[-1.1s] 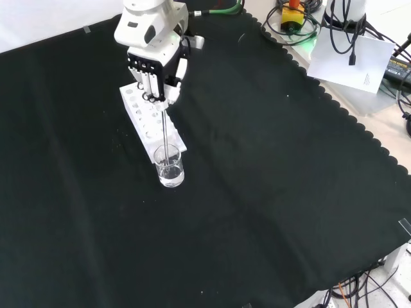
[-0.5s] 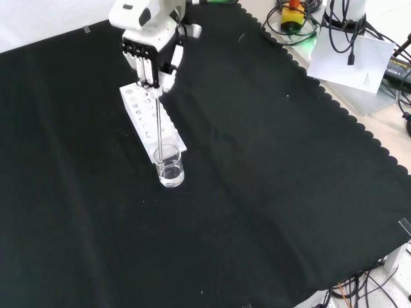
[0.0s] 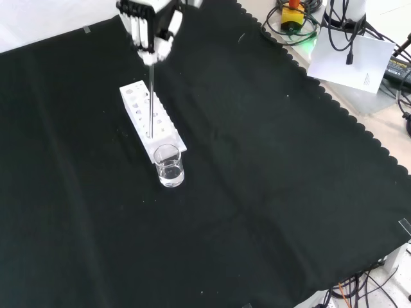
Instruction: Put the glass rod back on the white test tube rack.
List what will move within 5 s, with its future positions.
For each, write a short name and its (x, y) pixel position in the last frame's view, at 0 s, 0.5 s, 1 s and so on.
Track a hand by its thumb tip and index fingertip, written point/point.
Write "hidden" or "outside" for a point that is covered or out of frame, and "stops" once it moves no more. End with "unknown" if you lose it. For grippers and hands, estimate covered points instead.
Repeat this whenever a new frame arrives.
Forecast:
glass rod: (152, 96) (145, 76) (137, 56) (139, 50) (140, 49) (143, 56) (144, 63) (145, 70) (145, 78) (142, 84) (140, 86)
white robot hand: (159, 57)/(151, 62) (152, 38)/(144, 42) (145, 19)/(136, 22) (146, 14)/(137, 17) (148, 13)/(138, 16) (150, 19)/(140, 23) (150, 27)/(141, 31) (150, 35)/(141, 39) (150, 43)/(141, 48) (144, 52)/(135, 56) (139, 54)/(130, 59)

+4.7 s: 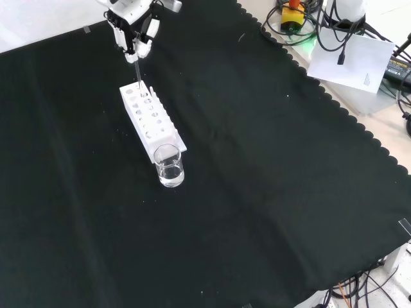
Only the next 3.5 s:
white robot hand: (141, 55)/(132, 60) (137, 53)/(129, 58) (139, 56)/(131, 61) (139, 52)/(129, 57) (138, 51)/(126, 56) (137, 49)/(122, 56) (136, 46)/(121, 54) (137, 45)/(121, 52)

